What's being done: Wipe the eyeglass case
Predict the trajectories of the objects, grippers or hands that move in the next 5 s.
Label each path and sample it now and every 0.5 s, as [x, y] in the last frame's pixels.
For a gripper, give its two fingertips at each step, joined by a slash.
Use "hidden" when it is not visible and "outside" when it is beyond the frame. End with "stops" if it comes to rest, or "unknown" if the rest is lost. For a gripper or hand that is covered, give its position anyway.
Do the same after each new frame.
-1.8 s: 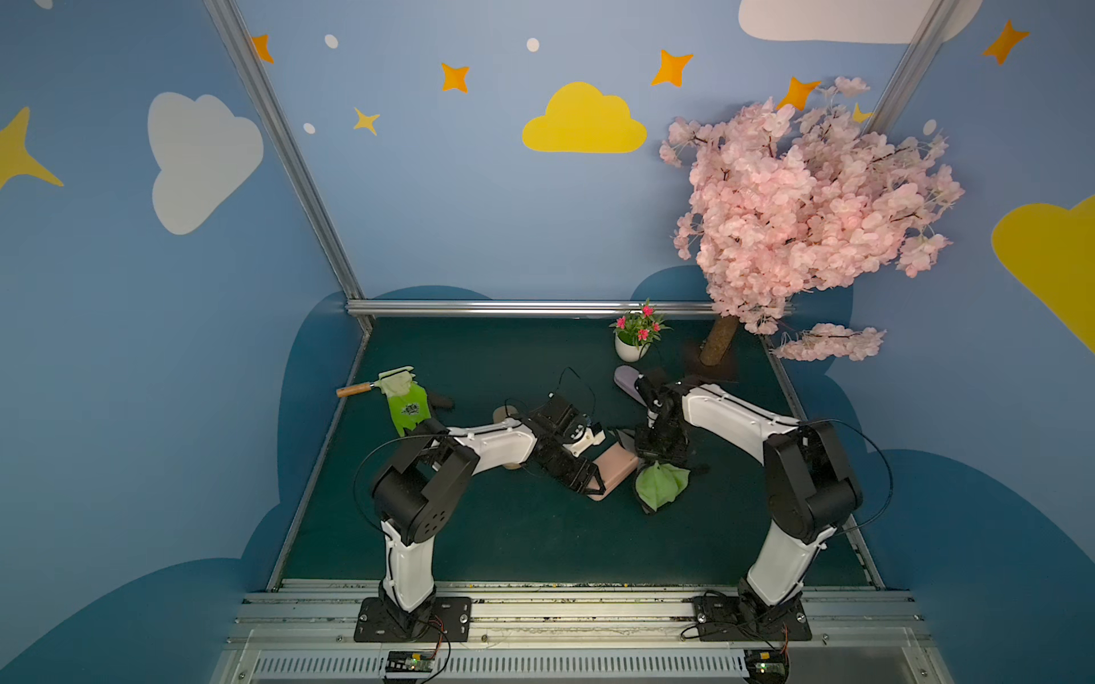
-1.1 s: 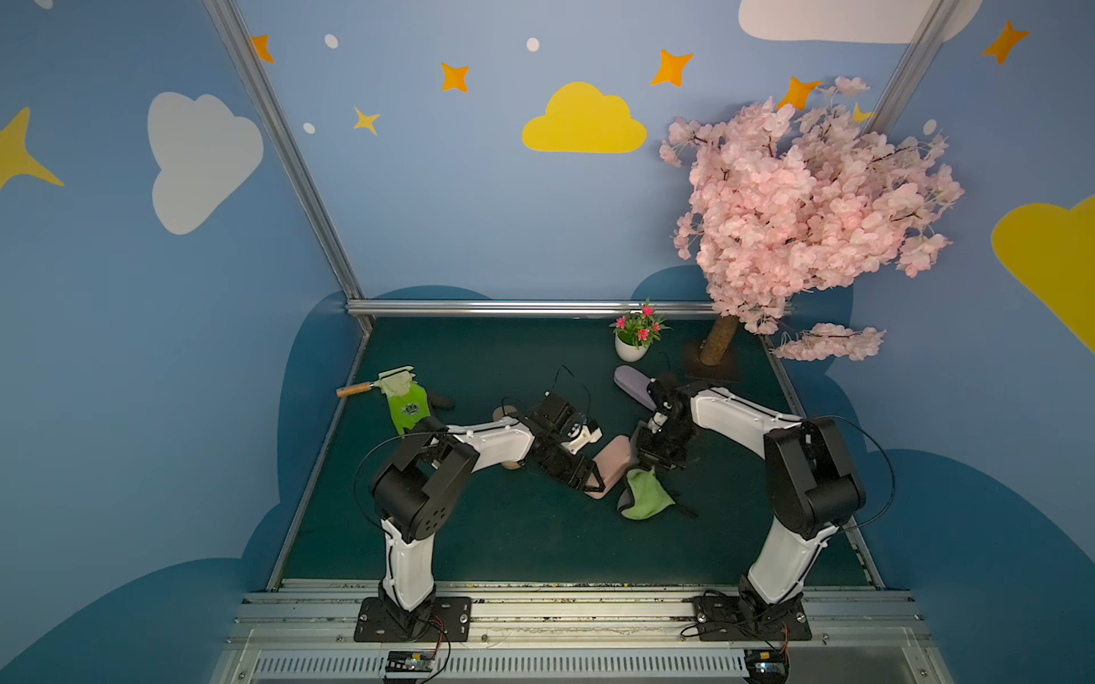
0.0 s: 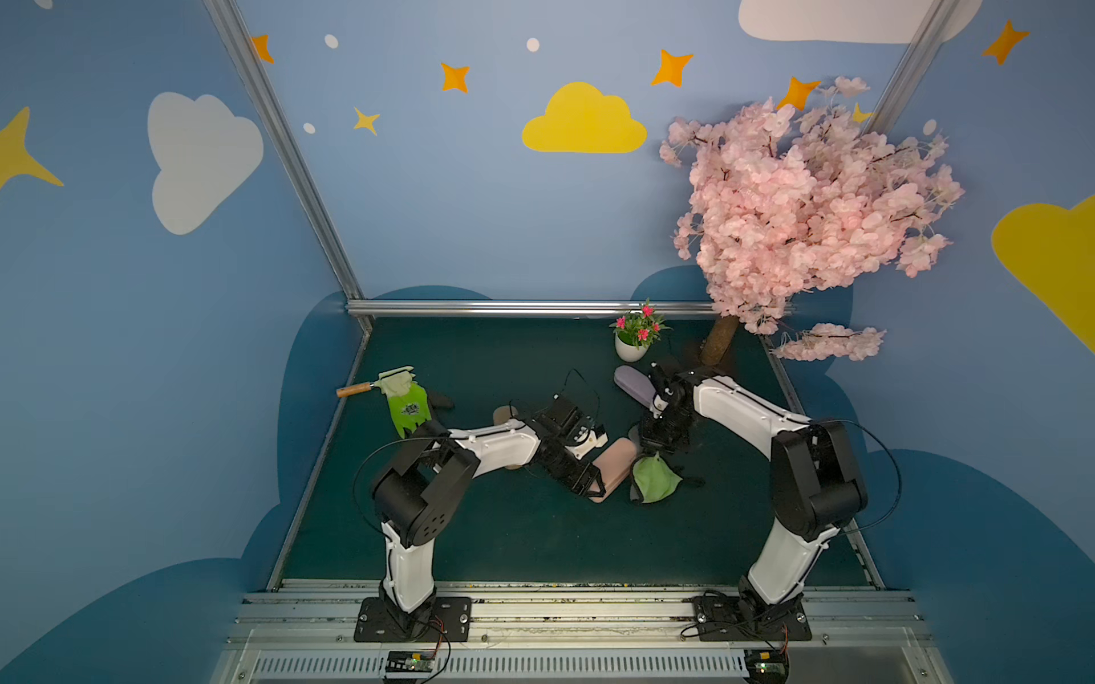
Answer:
green and grey cloth: [652, 470] [633, 483] [637, 479] [647, 470] [629, 447] [592, 448] [640, 460] [639, 469] [636, 481] [629, 491] [631, 452]
right gripper: [645, 450]/[652, 453] [634, 461]/[640, 466] [640, 459]/[647, 464] [650, 453]/[657, 458] [632, 433]/[639, 438] [599, 445]/[606, 450] [640, 443]/[647, 448] [635, 450]/[642, 456] [629, 462]/[636, 468] [621, 474]/[628, 479] [630, 435]/[637, 440]

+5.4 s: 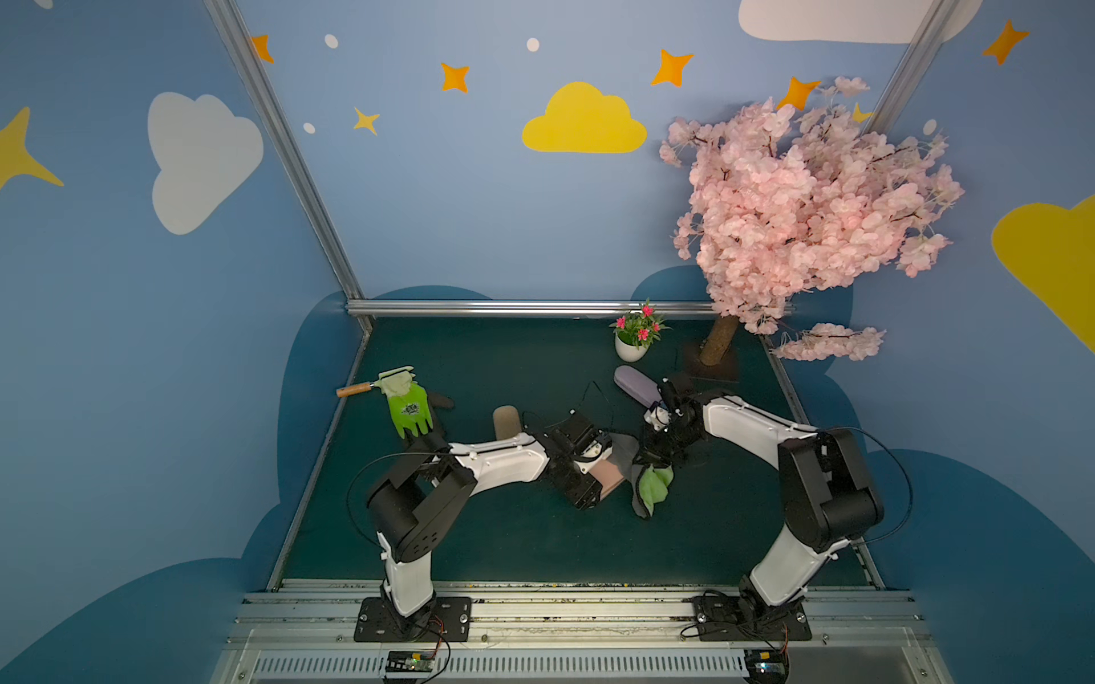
green and grey cloth: [643, 474] [637, 506] [631, 505] [626, 505] [628, 488] [632, 467] [636, 454] [644, 475] [622, 495] [645, 475] [635, 466]
right gripper: [638, 460]/[645, 465] [626, 491]/[633, 496] [622, 488]/[629, 494] [618, 486]/[625, 491] [622, 468]/[629, 473] [627, 447]/[634, 452] [633, 434]/[640, 440] [640, 460]/[647, 465] [617, 477]/[624, 483] [644, 454]/[651, 460] [636, 447]/[643, 452]

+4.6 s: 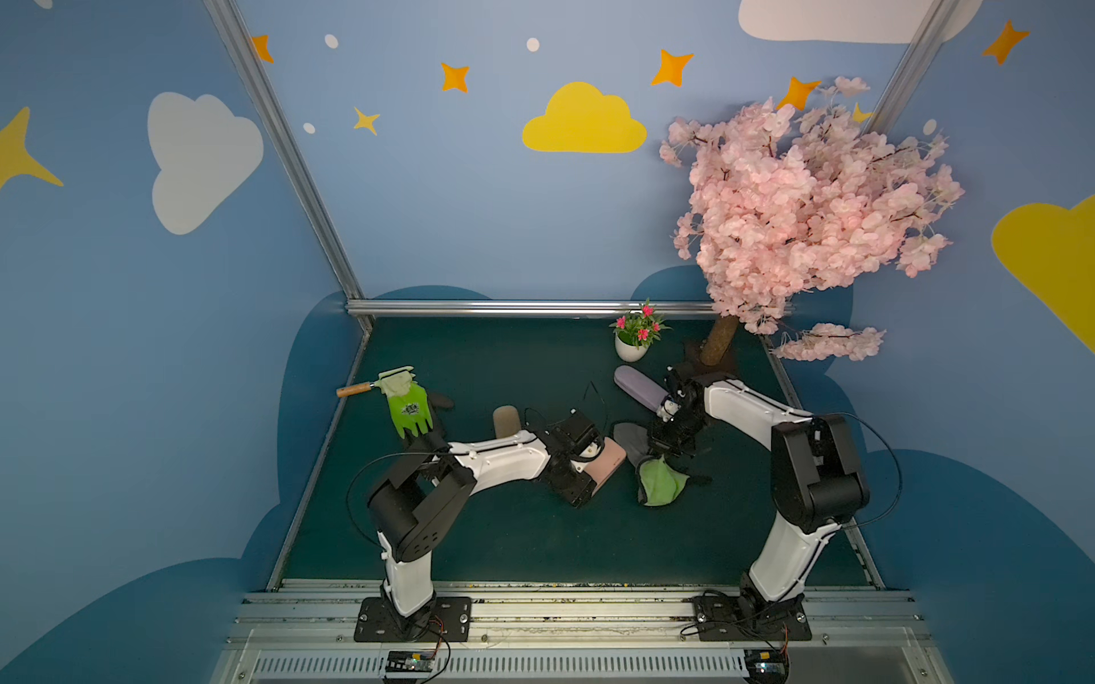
pink eyeglass case: [600, 467] [596, 471] [593, 474] [590, 475] [593, 472] [597, 469] [600, 466] [602, 466] [607, 475] [614, 492] [613, 492]
green and grey cloth: [652, 469] [631, 465] [614, 471] [604, 491] [602, 464] [616, 453] [628, 449] [616, 435] [626, 448] [635, 462] [655, 441]
left gripper: [595, 487]/[585, 498] [593, 489]/[583, 500] [591, 492]/[581, 502] [589, 494]/[578, 504] [606, 485]/[596, 493] [615, 478]/[607, 485] [615, 477]/[606, 484] [617, 478]/[609, 485] [615, 488]/[607, 496] [606, 510]/[597, 516] [597, 513]/[587, 516]
right gripper: [652, 448]/[659, 453] [633, 447]/[639, 452] [615, 453]/[622, 458] [599, 469]/[606, 474] [601, 449]/[608, 453] [619, 441]/[626, 445] [631, 433]/[637, 437] [615, 419]/[622, 422] [629, 434]/[636, 438] [640, 446]/[647, 450] [662, 426]/[669, 431]

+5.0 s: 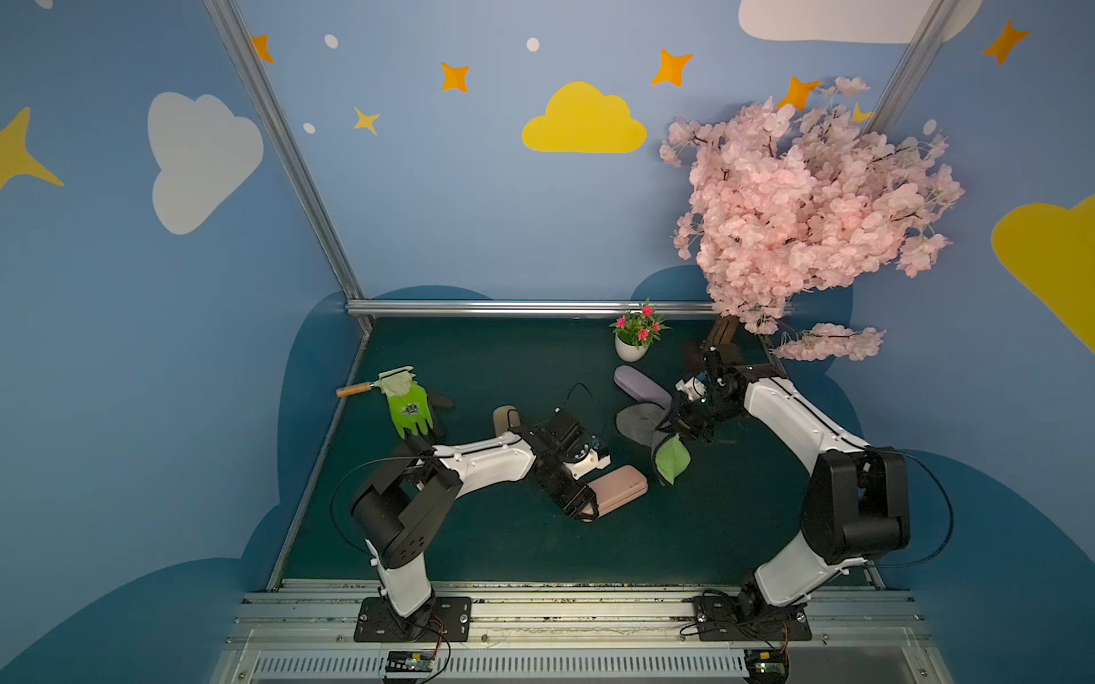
pink eyeglass case: [613, 492] [602, 475] [596, 469] [589, 463] stops
green and grey cloth: [655, 441] [670, 460] [642, 476] [616, 487] [609, 453] [609, 466] [609, 477] [609, 478] [606, 494] [610, 458] [608, 500]
left gripper: [597, 513]/[587, 516] [597, 494]/[583, 496] [597, 488]/[581, 490] [594, 483]/[575, 487] stops
right gripper: [662, 426]/[669, 431] [674, 443]/[681, 448] [638, 457]/[644, 463] [608, 470]/[615, 475] [606, 438]/[612, 443] [603, 450]/[610, 455] [602, 460]/[609, 465] [602, 462]/[609, 468] [596, 474]/[602, 479] [605, 440]/[612, 445] [599, 481]/[606, 486]

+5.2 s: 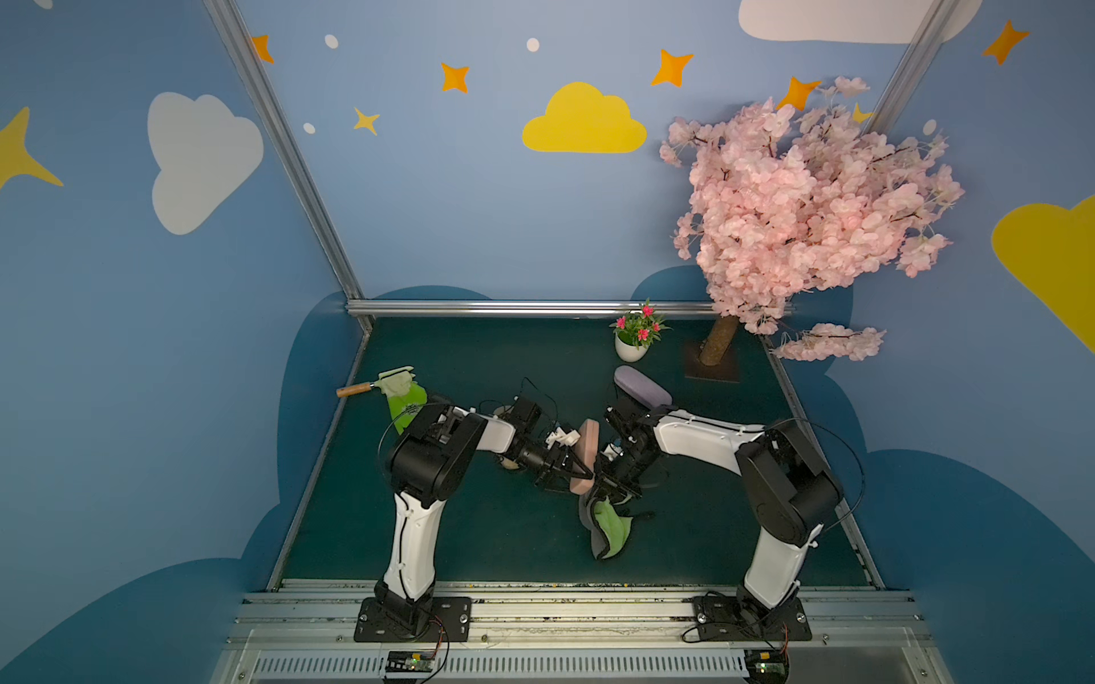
pink eyeglass case: [585, 457] [585, 458] [585, 458] [592, 462] [588, 462] [588, 463] [590, 464] [590, 465] [593, 464] [594, 470] [595, 484]
green and grey cloth: [607, 513] [609, 494] [613, 499] [630, 472] [617, 490] [610, 491] [606, 480] [600, 465] [623, 425] [608, 423] [605, 439]
left gripper: [592, 475]/[573, 484] [592, 476]/[573, 485] [592, 479]/[573, 487] [599, 484]/[578, 491] [595, 483]/[576, 490] [594, 483]/[575, 490] [595, 485]/[576, 492] [594, 485]/[577, 492] [599, 485]/[579, 491] [600, 490]/[580, 495] [600, 502]/[580, 507]
right gripper: [595, 492]/[602, 498] [599, 476]/[606, 481] [600, 482]/[607, 487] [618, 453]/[624, 458] [607, 471]/[614, 477] [599, 472]/[606, 477] [594, 461]/[601, 466] [589, 444]/[596, 449] [611, 407]/[618, 410] [596, 417]/[603, 421] [593, 432]/[600, 435]

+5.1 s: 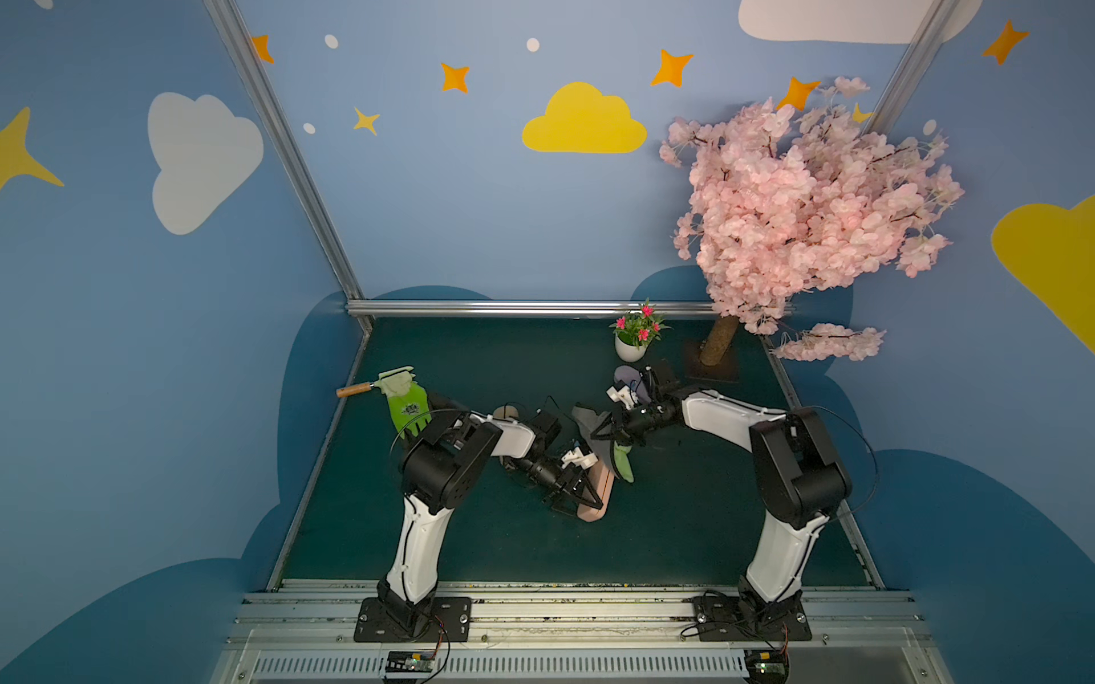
pink eyeglass case: [595, 487] [596, 479] [598, 469] stops
green and grey cloth: [606, 443] [610, 445] [616, 439] [627, 450] [616, 477] [623, 475] [653, 479] [621, 442] [619, 446] [649, 457] [643, 467]
left gripper: [600, 504]/[580, 510] [602, 499]/[581, 502] [604, 492]/[583, 493] [607, 487]/[587, 484] [592, 473]/[577, 478] [551, 422]/[544, 453] [532, 423]/[526, 453] [541, 433]/[530, 462] [567, 445]/[555, 466] [609, 469]/[593, 476] [616, 479]/[594, 481]
right gripper: [594, 434]/[600, 438] [603, 435]/[610, 438] [612, 427]/[619, 431] [624, 438]/[631, 442] [604, 462]/[611, 466] [619, 461]/[626, 464] [646, 460]/[653, 465] [610, 422]/[616, 425] [610, 425]/[617, 429] [642, 436]/[649, 439] [635, 448]/[642, 451]

